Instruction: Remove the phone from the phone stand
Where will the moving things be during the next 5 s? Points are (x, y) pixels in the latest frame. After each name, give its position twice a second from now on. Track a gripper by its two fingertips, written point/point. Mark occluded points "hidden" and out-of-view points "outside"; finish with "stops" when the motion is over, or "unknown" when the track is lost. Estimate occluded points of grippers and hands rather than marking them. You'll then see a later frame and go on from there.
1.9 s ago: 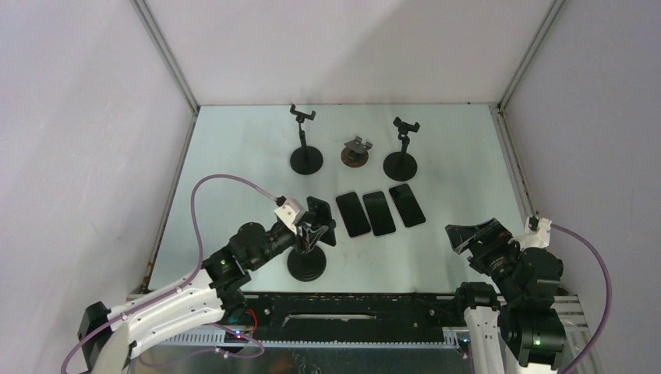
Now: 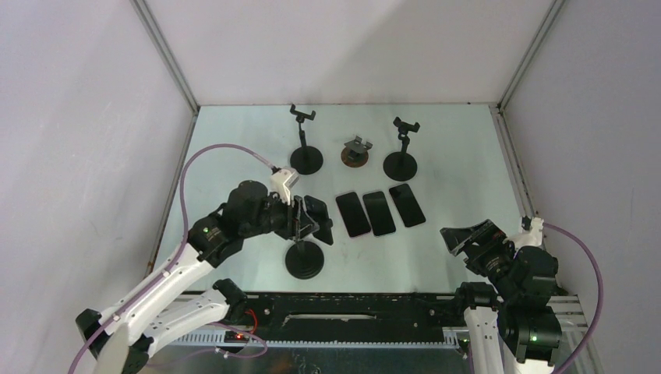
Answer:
black phone: (319, 220) (322, 224) (325, 228) (328, 232) (331, 236) (334, 240) (338, 244) (341, 248) (344, 252) (347, 256) (350, 259)
black round-base phone stand: (307, 249) (309, 252) (312, 255) (315, 258) (318, 261) (320, 263) (323, 266) (326, 269) (328, 272) (331, 275) (334, 278)
robot's left gripper: (309, 221)/(318, 225) (305, 219)/(316, 225) (304, 222)/(317, 229) (307, 221)/(320, 227) (315, 223)/(320, 226) (321, 225)/(325, 227) (330, 233)/(333, 237) (334, 237)/(337, 242) (337, 241)/(339, 246) (340, 254)/(340, 260) (345, 266)/(345, 272)
robot's right gripper: (443, 229)/(463, 243) (443, 229)/(463, 243) (443, 229)/(463, 243) (443, 229)/(463, 243) (443, 230)/(463, 244) (436, 232)/(459, 241) (402, 232)/(421, 230) (360, 253)/(381, 242) (347, 253)/(364, 232) (359, 268)/(362, 234) (354, 274)/(354, 242)

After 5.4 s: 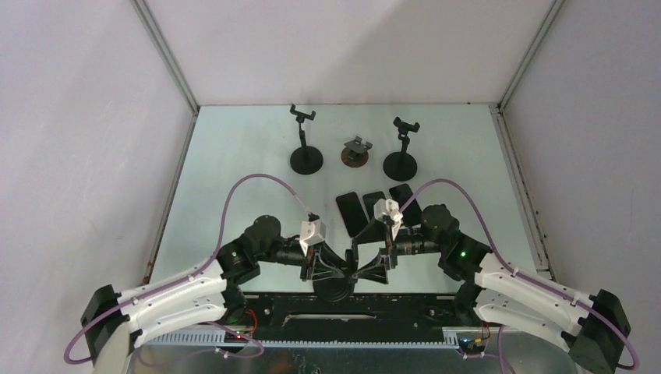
robot's left gripper: (345, 267)/(345, 273) (348, 269)/(347, 276) (347, 269)/(347, 275) (347, 269)/(347, 275) (348, 269)/(348, 276) (350, 267)/(350, 276) (351, 261)/(352, 279) (352, 264)/(353, 278) (355, 264)/(356, 278) (356, 266)/(356, 280) (354, 270)/(356, 283)
robot's right gripper: (351, 274)/(351, 243) (350, 275)/(347, 248) (352, 280)/(349, 251) (353, 279)/(350, 249) (352, 276)/(350, 251) (351, 275)/(349, 252) (352, 278)/(349, 255) (353, 278)/(350, 255) (353, 275)/(352, 253) (355, 277)/(349, 256) (354, 279)/(346, 259)

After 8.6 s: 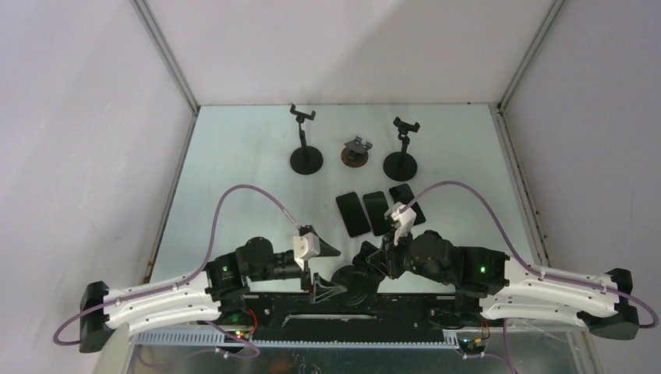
black phone: (369, 258) (373, 258) (377, 258) (381, 258) (385, 258) hidden hidden hidden hidden hidden hidden
black round-base phone stand: (354, 282) (357, 280) (360, 277) (363, 275) (366, 272) (367, 271) stops
robot's left gripper: (341, 254)/(347, 287) (344, 262)/(352, 289) (349, 261)/(356, 278) (357, 268)/(358, 271) (363, 267)/(363, 269) (361, 263)/(361, 264) (361, 257)/(362, 259) (362, 257)/(363, 259) (363, 260)/(363, 261) (355, 253)/(367, 280) (360, 248)/(371, 276)
robot's right gripper: (368, 257)/(369, 256) (374, 251)/(375, 250) (377, 251)/(378, 250) (379, 251)/(380, 250) (386, 242)/(387, 242) (382, 233)/(383, 232) (377, 222)/(378, 221) (376, 221)/(377, 220) (377, 224)/(378, 223) (381, 222)/(383, 221) (396, 223)/(397, 223)

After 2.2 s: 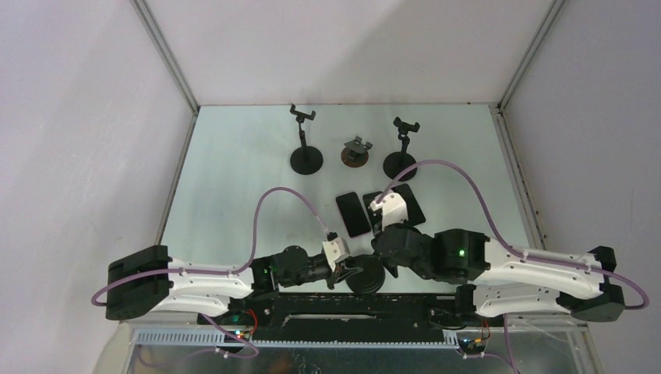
robot's left gripper: (362, 266)/(363, 267) (360, 262)/(361, 263) (362, 257)/(362, 258) (363, 257)/(364, 259) (362, 260)/(363, 261) (356, 254)/(367, 282) (362, 248)/(373, 276) (383, 246)/(392, 273) (387, 249)/(395, 270) (388, 257)/(392, 266) (390, 263)/(391, 266)
robot's right gripper: (384, 239)/(385, 238) (381, 230)/(382, 229) (375, 220)/(376, 220) (376, 221)/(377, 220) (377, 224)/(378, 224) (386, 221)/(387, 220) (400, 224)/(401, 223) (405, 226)/(406, 225) (411, 228)/(412, 228) (413, 228)/(414, 228) (418, 224)/(419, 223)

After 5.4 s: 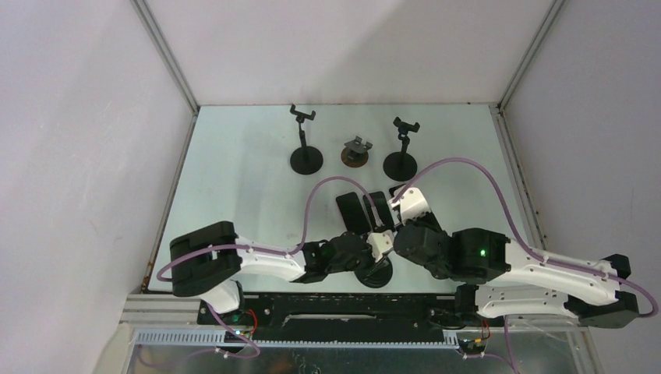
black round-base phone stand: (376, 268) (373, 270) (370, 271) (367, 273) (364, 275) (362, 277) (359, 279) (356, 281) (353, 283) (350, 285) (347, 287)
robot's left gripper: (386, 258)/(387, 261) (374, 257)/(376, 260) (362, 256)/(364, 259) (363, 256)/(365, 260) (366, 254)/(367, 258) (367, 256)/(368, 259) (365, 260)/(366, 263) (355, 279)/(356, 283) (352, 284)/(352, 288) stops
robot's right gripper: (413, 219)/(415, 218) (407, 219)/(408, 218) (399, 218)/(400, 217) (398, 216)/(400, 216) (399, 213)/(400, 212) (393, 220)/(408, 205) (389, 218)/(416, 197) (399, 236)/(421, 204) (379, 282)/(381, 243) (377, 285)/(374, 244) (373, 277)/(370, 239)

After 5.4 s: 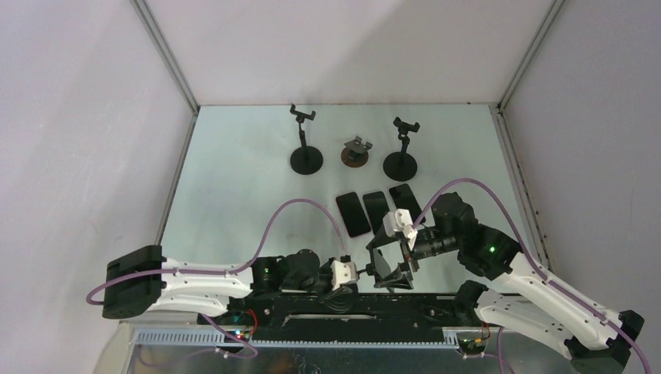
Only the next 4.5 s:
robot's left gripper: (352, 286)/(352, 289) (352, 286)/(352, 289) (351, 265)/(357, 293) (357, 264)/(360, 289) (364, 258)/(366, 289) (365, 261)/(367, 290) (368, 265)/(369, 282) (368, 263)/(370, 283) (369, 261)/(371, 285) (369, 258)/(373, 282)
robot's right gripper: (373, 285)/(366, 249) (370, 279)/(365, 251) (370, 279)/(364, 251) (367, 283)/(360, 254) (365, 283)/(358, 254) stops

